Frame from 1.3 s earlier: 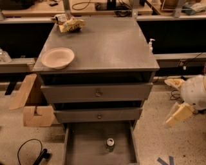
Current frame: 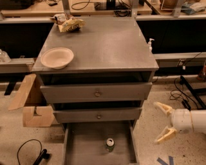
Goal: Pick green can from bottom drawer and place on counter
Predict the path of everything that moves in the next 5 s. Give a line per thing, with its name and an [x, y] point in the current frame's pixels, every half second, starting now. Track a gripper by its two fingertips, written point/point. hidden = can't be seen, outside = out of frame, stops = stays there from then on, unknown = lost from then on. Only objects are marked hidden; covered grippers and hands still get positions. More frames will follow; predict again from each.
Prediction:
robot gripper with yellow fingers: [154, 103]/[155, 142] [141, 110]/[140, 145] [130, 116]/[129, 149] [127, 121]/[127, 152] [124, 123]/[124, 153] [119, 125]/[120, 155] [114, 125]/[116, 154] [112, 128]/[114, 156] [109, 132]/[111, 155] [107, 136]/[108, 152] [106, 138]/[108, 150]

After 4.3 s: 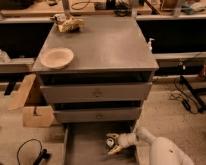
green can: [110, 145] [111, 144] [115, 144] [128, 136] [139, 121] [146, 108] [148, 102] [158, 76] [160, 48] [150, 28] [138, 20]
robot gripper with yellow fingers: [107, 135]/[108, 153] [106, 137]/[108, 150] [109, 139]/[111, 150] [122, 129]/[125, 141] [133, 113]/[136, 125] [140, 99]/[144, 111] [141, 93]/[145, 106] [151, 66]/[153, 78] [155, 37]/[155, 47] [144, 20]/[142, 26] [134, 12]/[131, 16]

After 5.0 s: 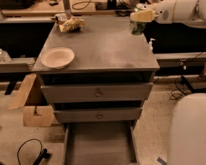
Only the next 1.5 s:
green can: [138, 20] [131, 31] [128, 36] [128, 35]
robot gripper with yellow fingers: [134, 12]/[131, 16] [127, 23]/[123, 28] [124, 28]/[121, 33] [124, 26]/[121, 33]

